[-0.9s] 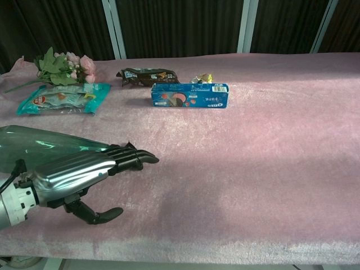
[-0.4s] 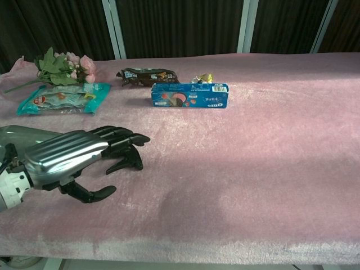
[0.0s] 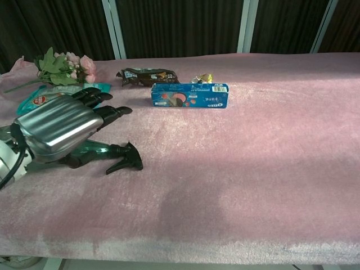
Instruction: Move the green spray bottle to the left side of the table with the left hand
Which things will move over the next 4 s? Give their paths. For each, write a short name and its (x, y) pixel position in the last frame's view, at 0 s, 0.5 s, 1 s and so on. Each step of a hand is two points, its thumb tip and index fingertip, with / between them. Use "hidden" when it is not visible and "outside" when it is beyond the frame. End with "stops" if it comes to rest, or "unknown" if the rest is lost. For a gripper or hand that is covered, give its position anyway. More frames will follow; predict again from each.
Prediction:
green spray bottle: (60, 150) (60, 150) (57, 152) (63, 128) (50, 90) (35, 75) (35, 92) (37, 98) (36, 98)
left robot hand: (96, 154)/(131, 110) (83, 157)/(114, 124) (77, 159)/(100, 137) (85, 143)/(105, 116) (53, 85)/(50, 59) (23, 57)/(6, 33) (21, 81)/(8, 59) (25, 87)/(10, 66) (20, 85)/(6, 66)

